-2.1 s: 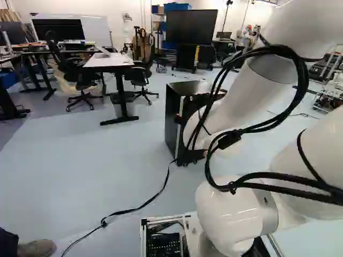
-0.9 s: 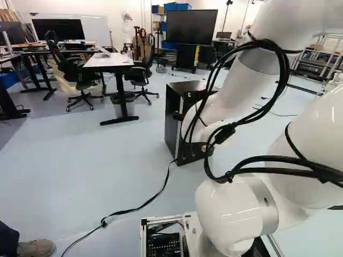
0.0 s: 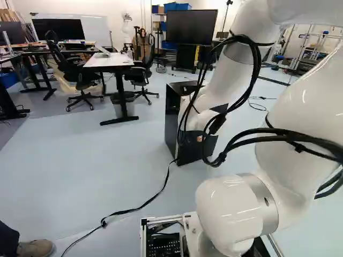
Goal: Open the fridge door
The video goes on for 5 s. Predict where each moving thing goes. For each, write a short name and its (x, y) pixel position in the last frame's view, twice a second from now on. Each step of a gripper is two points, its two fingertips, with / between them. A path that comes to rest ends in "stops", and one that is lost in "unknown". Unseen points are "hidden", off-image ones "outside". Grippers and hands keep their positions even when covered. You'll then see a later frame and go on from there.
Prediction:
robot gripper: (169, 109)/(203, 108) (168, 107)/(199, 106) (167, 104)/(195, 104) (167, 102)/(192, 102) (169, 101)/(191, 102) (170, 101)/(191, 102) (171, 101)/(191, 102) (173, 100)/(191, 101) stops

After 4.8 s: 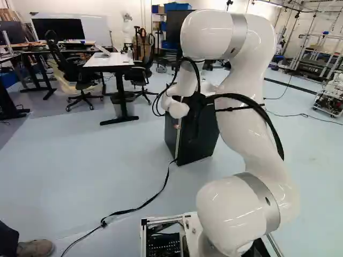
black mini fridge door: (201, 130) (201, 130) (201, 130) (201, 130) (201, 130) (201, 130) (202, 131) (205, 134) (209, 137) (213, 138) (218, 139)
robot gripper: (175, 100)/(191, 101) (176, 100)/(190, 101) (178, 100)/(190, 101) (179, 100)/(189, 101) (179, 100)/(189, 101) (180, 100)/(188, 101) (183, 101)/(191, 102) (192, 106)/(201, 106) (202, 109)/(212, 109) (210, 111)/(221, 111) (219, 113)/(230, 112)

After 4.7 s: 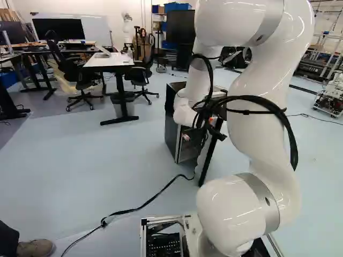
black mini fridge door: (214, 139) (220, 139) (226, 140) (229, 141) (231, 141) (232, 141) (235, 140) (238, 139) (241, 138) stops
black strap with cord: (139, 208) (142, 208) (144, 207) (146, 208) (147, 209) (147, 209) (150, 211) (153, 211) (157, 210) stops
robot gripper: (213, 112)/(224, 111) (223, 113)/(234, 112) (232, 114)/(243, 113) (239, 115)/(251, 112) (244, 113)/(256, 111) (250, 112)/(262, 110) (256, 112)/(268, 110) (262, 112)/(273, 110) (267, 113)/(279, 111) (267, 113)/(280, 111) (262, 113)/(277, 111)

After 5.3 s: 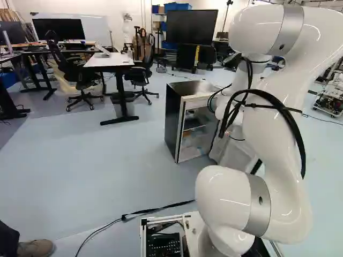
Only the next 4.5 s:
robot gripper: (258, 113)/(274, 111) (251, 114)/(270, 113) (243, 114)/(264, 114) (239, 113)/(261, 114) (230, 112)/(255, 114) (216, 110)/(245, 113) (198, 111)/(231, 113) (182, 114)/(218, 114) (177, 117)/(214, 116) (175, 118)/(213, 117)

